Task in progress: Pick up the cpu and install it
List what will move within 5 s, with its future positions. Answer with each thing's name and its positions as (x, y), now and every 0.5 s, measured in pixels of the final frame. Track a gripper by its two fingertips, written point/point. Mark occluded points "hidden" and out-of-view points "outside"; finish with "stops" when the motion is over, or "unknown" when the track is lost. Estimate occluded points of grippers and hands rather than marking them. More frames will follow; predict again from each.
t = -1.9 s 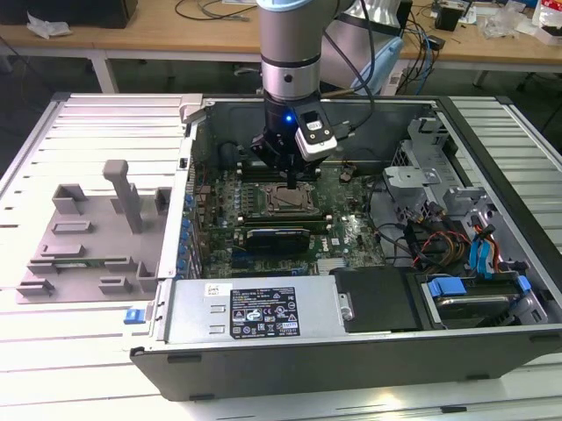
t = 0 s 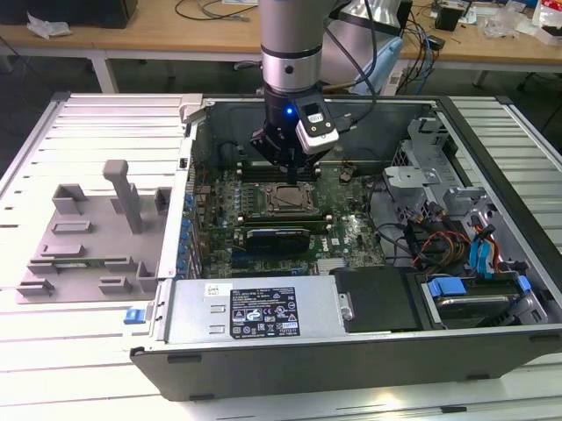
gripper: (293, 183)/(293, 183) (293, 183)/(293, 183) (293, 182)/(293, 182) (294, 187)/(294, 187) (295, 191)/(294, 191) (295, 191)/(294, 191) (295, 192)/(294, 191) (295, 193)/(295, 193) stops

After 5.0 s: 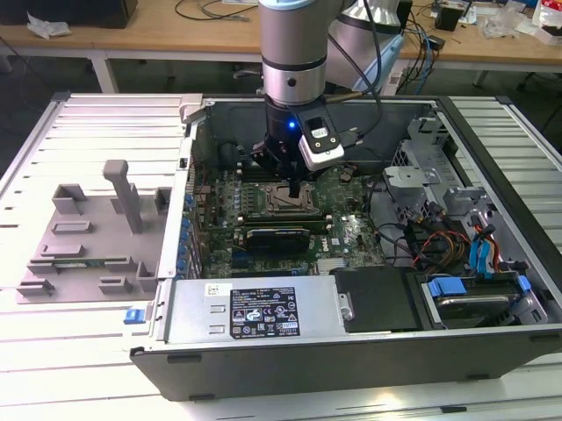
gripper: (295, 196)/(295, 196) (296, 196)/(295, 196) (296, 199)/(295, 199) (293, 202)/(293, 202) (289, 204)/(288, 204) (288, 205)/(287, 205) (282, 207)/(281, 207) (282, 208)/(281, 208) (279, 211)/(278, 211) (275, 210)/(275, 210) (273, 213)/(272, 213)

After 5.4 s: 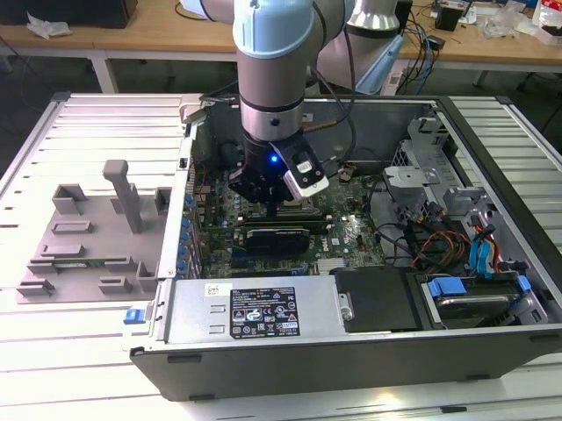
gripper: (273, 216)/(273, 216) (272, 214)/(271, 214) (270, 212)/(269, 212) (267, 212)/(266, 212) (265, 212)/(265, 212) (265, 211)/(265, 211) (265, 205)/(265, 205) (266, 199)/(265, 199) (269, 198)/(269, 198) (286, 198)/(286, 198) (296, 193)/(295, 193)

